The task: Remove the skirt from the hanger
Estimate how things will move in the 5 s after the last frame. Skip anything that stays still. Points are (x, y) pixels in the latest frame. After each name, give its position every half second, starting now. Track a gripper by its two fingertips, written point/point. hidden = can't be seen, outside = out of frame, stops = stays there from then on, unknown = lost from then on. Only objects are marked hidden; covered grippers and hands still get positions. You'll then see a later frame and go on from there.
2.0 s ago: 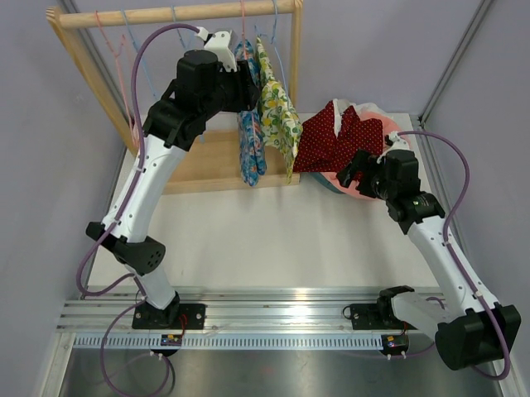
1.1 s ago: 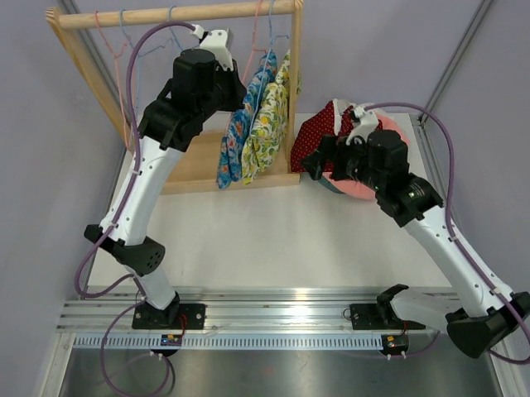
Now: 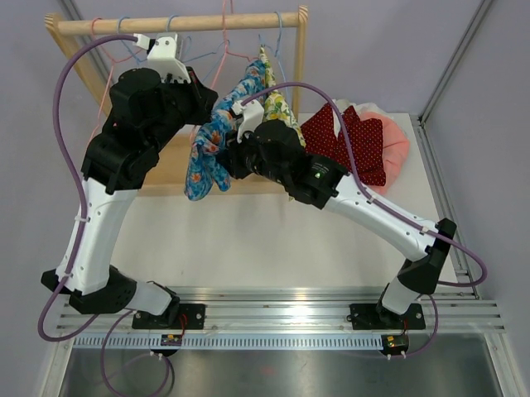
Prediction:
blue floral skirt: (222, 132) (274, 138) (334, 144) (393, 150) (351, 119) stops
lemon print skirt: (281, 118) (281, 119) (281, 120) (281, 122) (280, 122) (281, 122) (278, 118) (278, 118) (277, 119) (271, 125) (252, 143)
pink wire hanger: (217, 83) (213, 88) (209, 95) (205, 102) (207, 97) (220, 77) (223, 77) (230, 74) (225, 76) stops
blue wire hanger: (279, 83) (279, 83) (280, 83) (280, 83) (280, 83) (280, 80) (278, 77) (279, 76) (281, 76) (279, 78) (265, 88)
robot's left gripper: (216, 93)/(216, 93) (206, 97)/(206, 97) (195, 100)/(195, 100) (197, 119)/(198, 119) (198, 114)/(198, 114) (215, 90)/(216, 90) (201, 98)/(223, 97) (244, 77)/(267, 79) (286, 89)/(299, 91) (286, 89)/(286, 89) (265, 84)/(265, 84)
robot's right gripper: (218, 158)/(221, 156) (257, 216)/(257, 216) (326, 163)/(326, 163) (399, 52)/(399, 52) (350, 123)/(377, 130) (341, 178)/(366, 188) (343, 176)/(368, 186) (347, 178)/(373, 188) (348, 183)/(374, 192) (343, 181)/(369, 189) (289, 150)/(314, 147)

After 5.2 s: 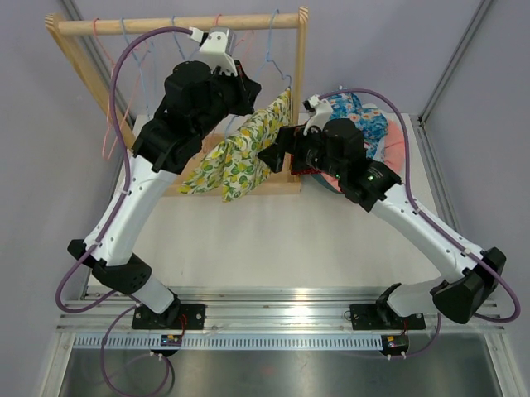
lemon print skirt: (243, 151) (245, 148) (253, 151) (287, 184) (334, 152) (347, 143) (339, 150) stops
blue wire hanger: (258, 93) (255, 94) (251, 96) (237, 97) (231, 99) (236, 94) (250, 76) (258, 75) (268, 78) (271, 77) (263, 78)
robot's left gripper: (259, 86)/(259, 86) (261, 90)/(261, 90) (252, 91)/(252, 91) (234, 88)/(234, 88) (228, 99)/(228, 99) (233, 98)/(233, 98) (249, 80)/(249, 80) (256, 89)/(259, 90) (195, 121)/(232, 125) (149, 207)/(183, 207) (140, 204)/(175, 202)
robot's right gripper: (261, 153)/(286, 147) (237, 162)/(263, 152) (260, 179)/(260, 179) (304, 204)/(304, 204) (372, 78)/(372, 78) (340, 132)/(366, 140) (321, 178)/(346, 185) (326, 178)/(351, 186) (351, 139)/(380, 147) (349, 194)/(373, 196) (358, 186)/(384, 186)

